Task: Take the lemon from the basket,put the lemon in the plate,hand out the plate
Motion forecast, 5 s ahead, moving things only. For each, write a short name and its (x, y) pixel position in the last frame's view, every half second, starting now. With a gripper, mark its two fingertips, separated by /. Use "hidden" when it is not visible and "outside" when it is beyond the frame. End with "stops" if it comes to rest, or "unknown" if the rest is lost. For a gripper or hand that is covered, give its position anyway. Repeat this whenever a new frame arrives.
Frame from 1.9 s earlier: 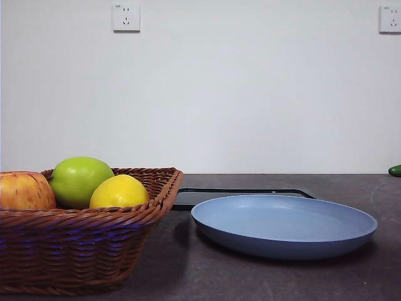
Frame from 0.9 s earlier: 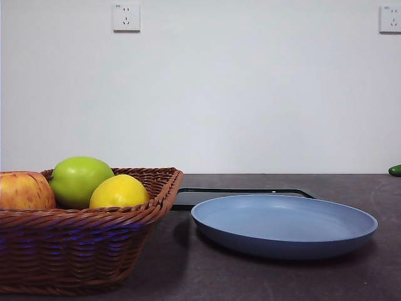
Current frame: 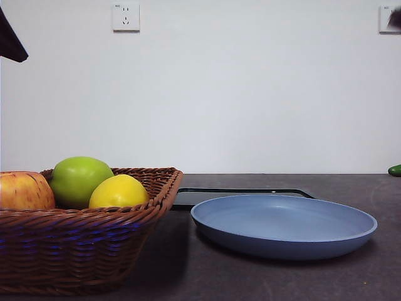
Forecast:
yellow lemon: (120, 198) (120, 198) (120, 198) (120, 198) (120, 198) (120, 198) (118, 199) (132, 115) (179, 97) (198, 114) (232, 128)
blue plate: (284, 226) (284, 226) (284, 226) (297, 217) (324, 148) (326, 143) (326, 142) (322, 148) (250, 149) (202, 151) (231, 152)
left gripper: (28, 56)/(21, 61) (39, 45)/(16, 69) (40, 44)/(16, 69) (44, 40)/(19, 67) (70, 73)/(32, 108) (126, 161)/(79, 180) (140, 199)/(94, 203) (154, 110)/(106, 120) (202, 91)/(151, 106) (229, 113)/(167, 131) (183, 66)/(126, 54)
right gripper: outside (352, 198)/(382, 210) (349, 217)/(370, 223) (366, 201)/(372, 204) (395, 136)/(400, 140) (399, 130)/(400, 134) (400, 129)/(400, 133) (395, 136)/(399, 140) (331, 140)/(337, 144) (292, 140)/(298, 143) (313, 142)/(319, 145)

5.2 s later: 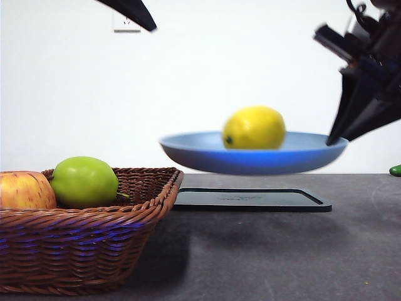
yellow lemon: (254, 130) (256, 155) (220, 180) stops
blue plate: (254, 152) (253, 165) (243, 188) stops
left gripper: (154, 29)/(103, 0) (140, 4)/(94, 0) (138, 5)/(92, 0) (128, 8)/(85, 0) outside (56, 48)/(52, 53) (37, 72)/(33, 79) outside outside outside outside
right gripper: (329, 144)/(335, 147) (308, 158)/(312, 160) (292, 181)/(299, 186) (297, 142)/(315, 152) (321, 48)/(329, 51) (340, 32)/(344, 34) (350, 90)/(353, 95) (350, 88)/(353, 94) (350, 88)/(353, 94) (350, 88)/(353, 94) outside

